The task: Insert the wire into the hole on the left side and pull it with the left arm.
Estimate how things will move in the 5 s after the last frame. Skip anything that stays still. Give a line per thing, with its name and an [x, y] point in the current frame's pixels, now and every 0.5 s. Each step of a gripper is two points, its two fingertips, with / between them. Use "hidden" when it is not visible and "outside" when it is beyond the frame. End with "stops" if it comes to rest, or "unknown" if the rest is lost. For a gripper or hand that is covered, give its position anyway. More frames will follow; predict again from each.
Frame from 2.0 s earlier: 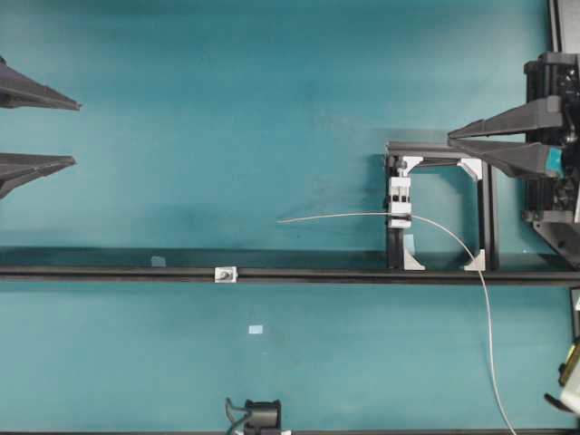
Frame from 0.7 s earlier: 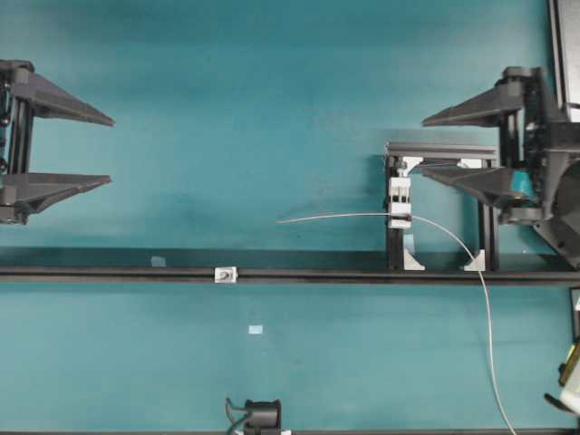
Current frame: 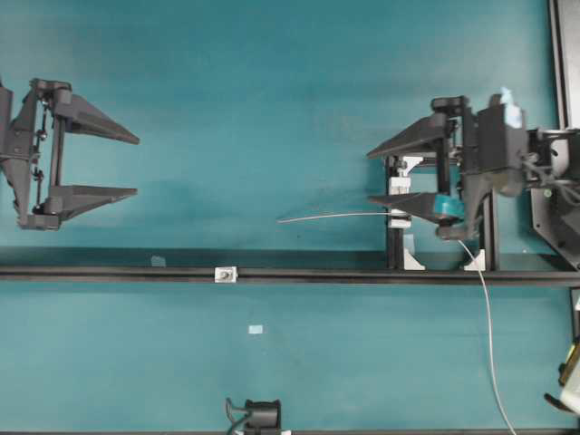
left gripper: [140, 141]/[137, 191] [145, 149]/[143, 196] [146, 149]/[143, 197] [146, 150]/[144, 197] [152, 154]/[150, 200] [155, 156]/[153, 201] [155, 156]/[153, 201] [146, 152]/[144, 198] [107, 136]/[104, 186] [67, 120]/[64, 173] [52, 124]/[51, 176]
right gripper: [367, 156]/[368, 198] [340, 174]/[341, 215] [328, 186]/[330, 225] [321, 190]/[322, 227] [318, 187]/[319, 223] [317, 188]/[317, 220] [311, 203]/[311, 205] [322, 196]/[322, 199] [382, 168]/[382, 171] [441, 139]/[441, 143] [462, 149]/[462, 153]

